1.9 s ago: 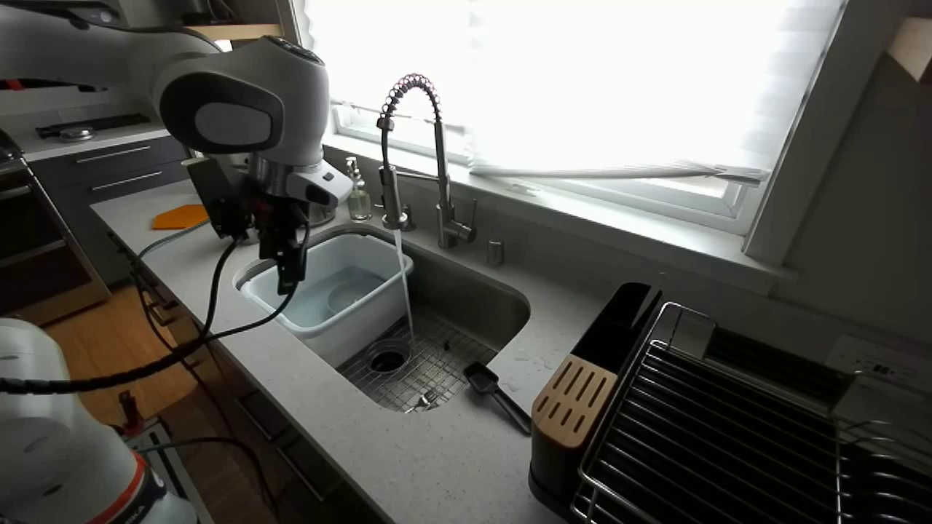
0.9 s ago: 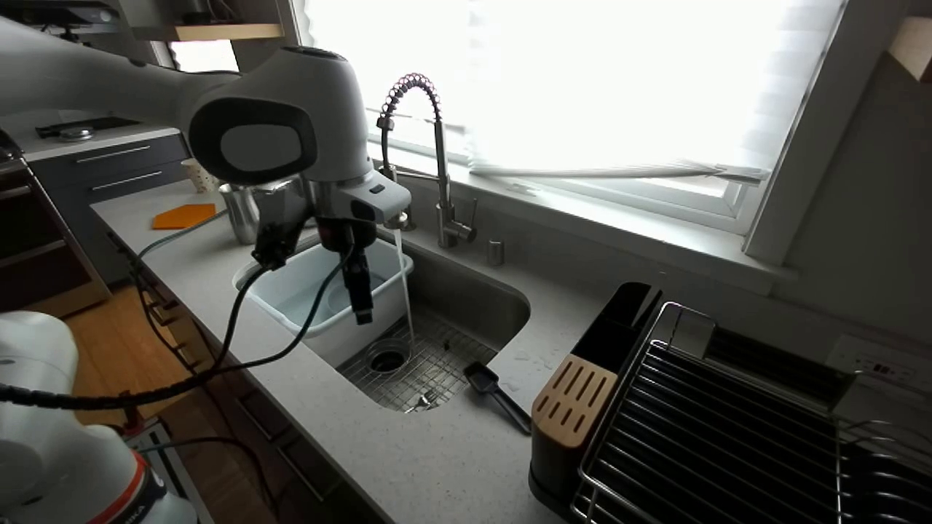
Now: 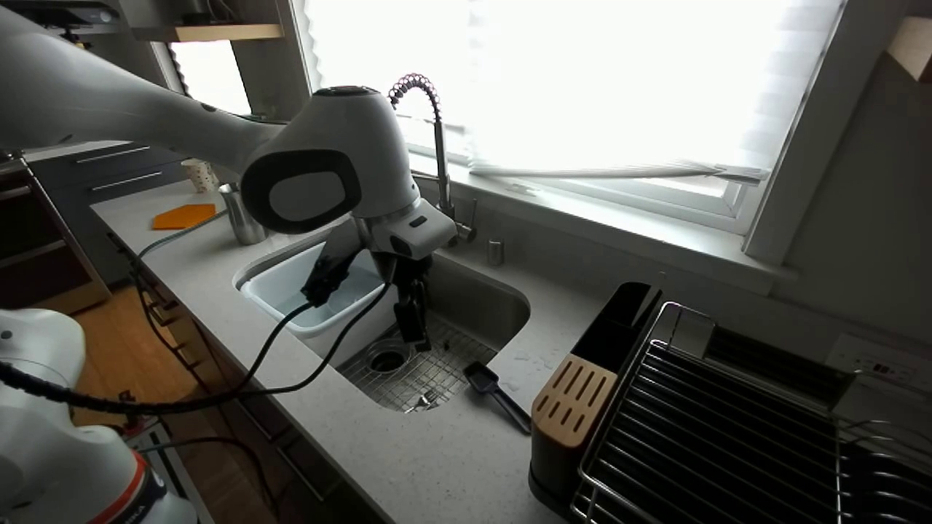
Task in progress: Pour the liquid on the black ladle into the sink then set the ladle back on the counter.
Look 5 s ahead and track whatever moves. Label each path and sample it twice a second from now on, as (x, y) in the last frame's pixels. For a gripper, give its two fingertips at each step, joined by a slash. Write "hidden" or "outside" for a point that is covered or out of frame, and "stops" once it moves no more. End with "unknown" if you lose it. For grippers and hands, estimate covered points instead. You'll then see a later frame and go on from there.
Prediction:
black ladle: (497, 396) (497, 396) (497, 396) (497, 396) (497, 396) (497, 394) (499, 389) (501, 382) (504, 359) (505, 320) (505, 281)
gripper: (425, 350)/(427, 311) (438, 371)/(446, 328) (465, 407)/(477, 359) (490, 417)/(504, 369) (501, 420)/(516, 374) (503, 414)/(517, 378) (509, 403)/(513, 391) (510, 403)/(515, 391) (513, 372)/(516, 361) (506, 323)/(507, 313) (512, 279)/(510, 271)

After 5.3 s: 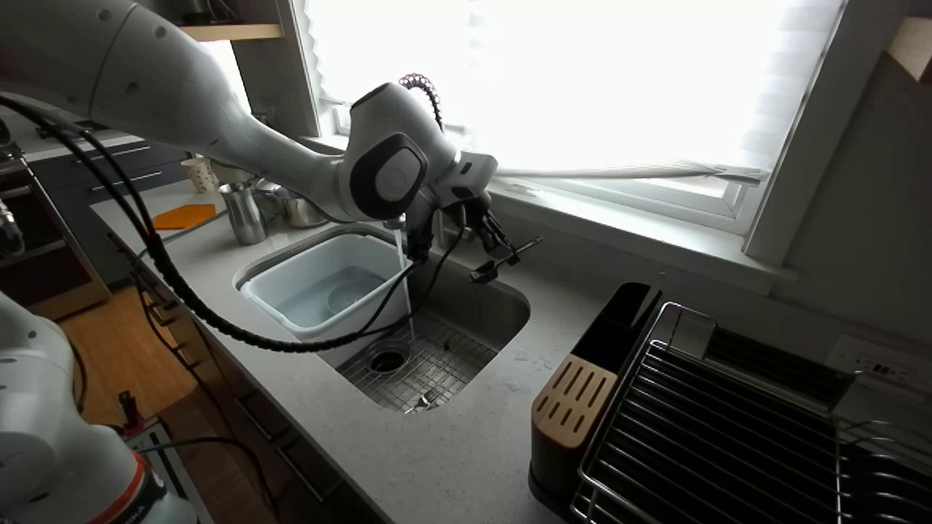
black ladle: (505, 261) (505, 236) (503, 216) (499, 204) (494, 191) (495, 219) (486, 283) (477, 311) (474, 313) (475, 322) (488, 359)
gripper: (515, 262)/(511, 255) (517, 231)/(512, 225) (514, 212)/(508, 207) (507, 186)/(502, 182) (503, 180)/(497, 176) (505, 214)/(500, 208) (502, 288)/(500, 279) (476, 329)/(477, 319) (468, 319)/(470, 309) (483, 331)/(488, 320) (492, 369)/(500, 357)

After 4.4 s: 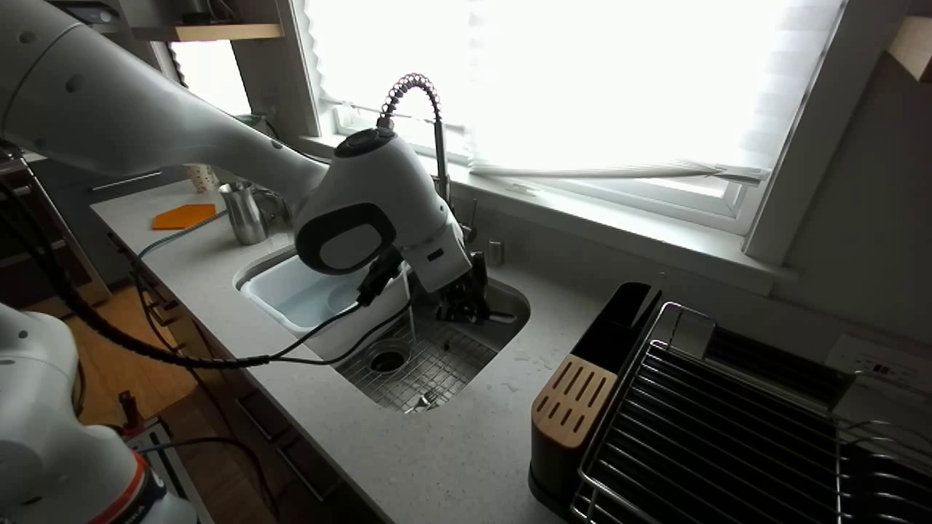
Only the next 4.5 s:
black ladle: (472, 314) (487, 353) (489, 383) (488, 420) (489, 429) stops
gripper: (479, 323)/(483, 312) (492, 362)/(499, 351) (491, 395)/(501, 384) (486, 433)/(498, 423) (481, 447)/(504, 430) (478, 425)/(525, 388) (469, 375)/(511, 331) (440, 344)/(469, 297) (435, 334)/(446, 292) (451, 315)/(442, 282)

